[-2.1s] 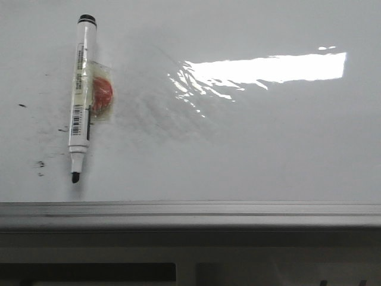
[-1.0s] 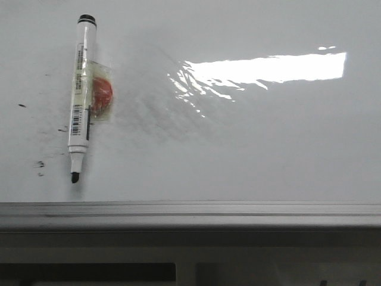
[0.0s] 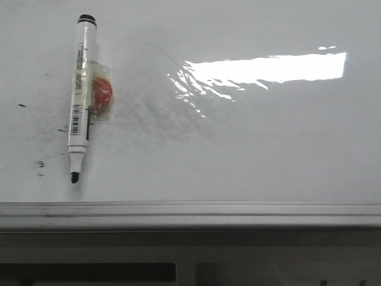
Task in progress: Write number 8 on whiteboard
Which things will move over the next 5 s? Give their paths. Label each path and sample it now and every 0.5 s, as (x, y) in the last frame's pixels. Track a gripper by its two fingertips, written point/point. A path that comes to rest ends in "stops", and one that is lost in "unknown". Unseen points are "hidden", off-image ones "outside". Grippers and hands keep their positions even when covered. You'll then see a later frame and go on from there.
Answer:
white marker with taped red magnet: (84, 97) (84, 97) (84, 97) (84, 97) (84, 97) (84, 97) (102, 94) (113, 113) (118, 79) (123, 83) (149, 71)
left gripper: outside outside outside outside (70, 100)/(64, 93) (105, 122)/(95, 111) (105, 127)/(95, 117) (101, 159)/(90, 139) (98, 126)/(89, 101) (100, 133)/(92, 99) outside
right gripper: outside outside outside outside outside outside outside outside (207, 38)/(232, 38) (112, 62)/(146, 58) outside

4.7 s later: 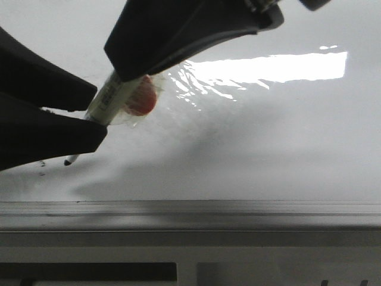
white marker with taped red magnet: (124, 85) (166, 61) (209, 37) (235, 16) (194, 7) (161, 5) (159, 29) (156, 52) (150, 60) (73, 72) (50, 85)
left gripper: (101, 139)/(92, 98) outside outside outside outside outside outside (149, 94)/(136, 74) (147, 94)/(133, 77) (78, 93)/(65, 84) (61, 100)/(48, 94)
right gripper: (116, 66)/(146, 63) outside outside outside outside outside outside (150, 19)/(183, 25) (131, 12)/(183, 21) outside outside

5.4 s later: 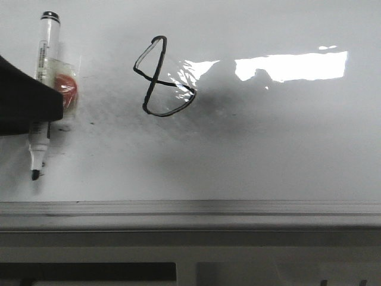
left gripper: (61, 107)/(46, 102) (53, 75)/(13, 99) outside outside outside outside outside outside outside outside outside

